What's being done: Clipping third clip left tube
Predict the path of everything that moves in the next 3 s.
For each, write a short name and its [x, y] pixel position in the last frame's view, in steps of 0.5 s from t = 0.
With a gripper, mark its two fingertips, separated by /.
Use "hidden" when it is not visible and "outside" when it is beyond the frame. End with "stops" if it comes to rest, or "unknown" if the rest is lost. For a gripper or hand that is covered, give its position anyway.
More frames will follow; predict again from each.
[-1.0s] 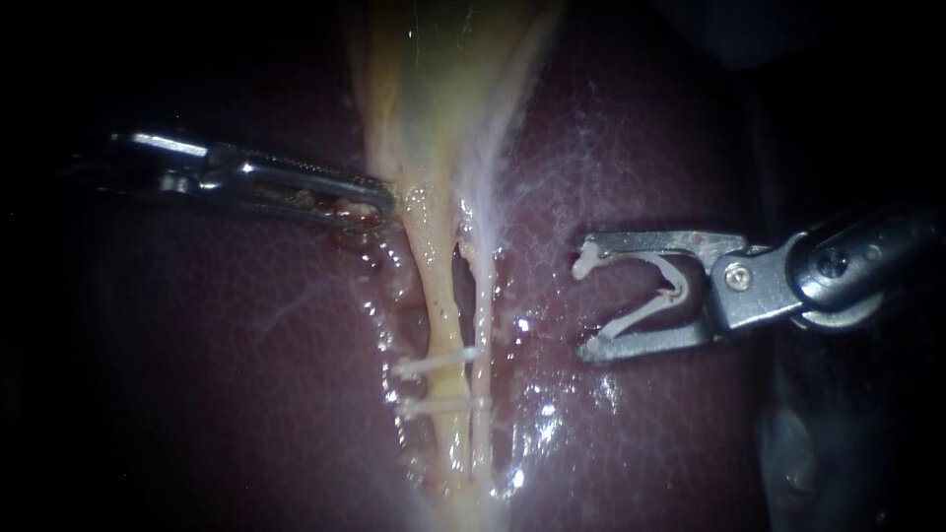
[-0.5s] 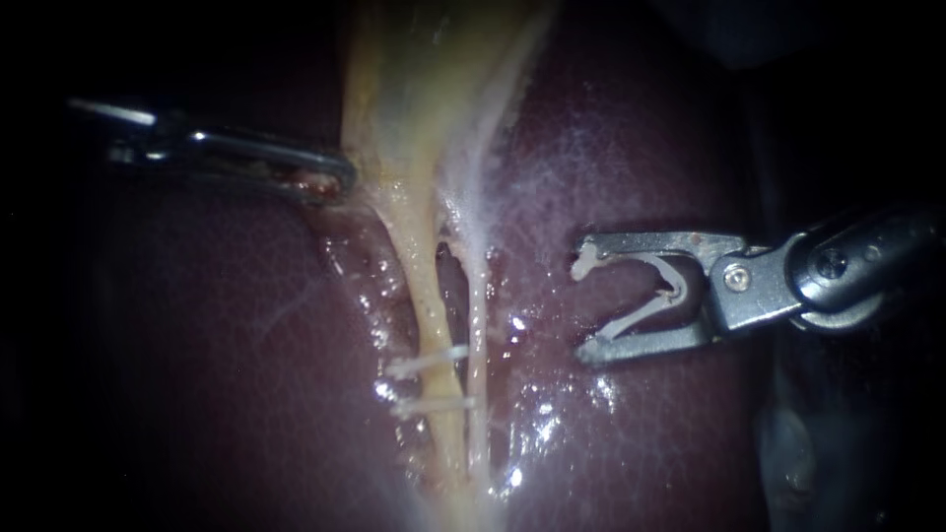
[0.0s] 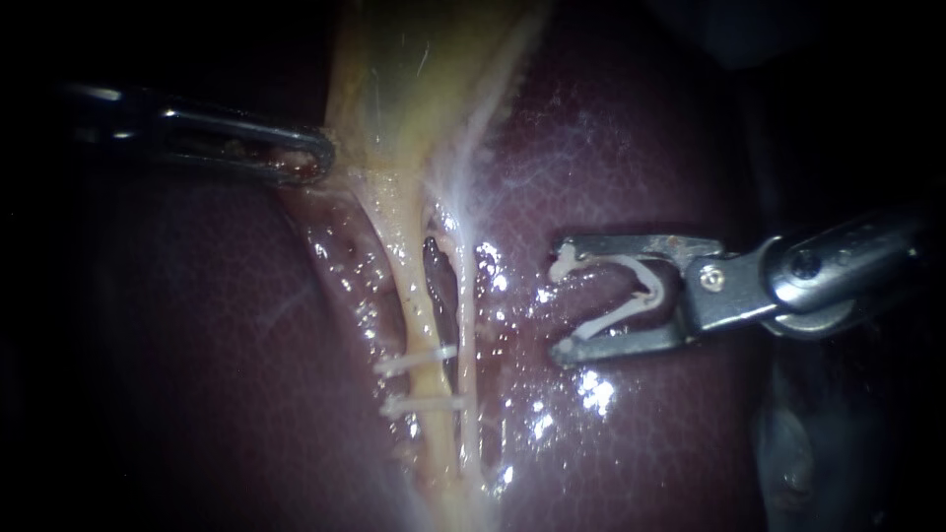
white surgical clip: [609, 294] [538, 303] [489, 308] [457, 299] [427, 283] [410, 275] [398, 270]
right gripper: [556, 248]/[553, 353] [491, 263]/[478, 355] [449, 276]/[434, 353] [416, 272]/[406, 337] [381, 257]/[375, 315] [361, 252]/[357, 301] [344, 257]/[339, 284]

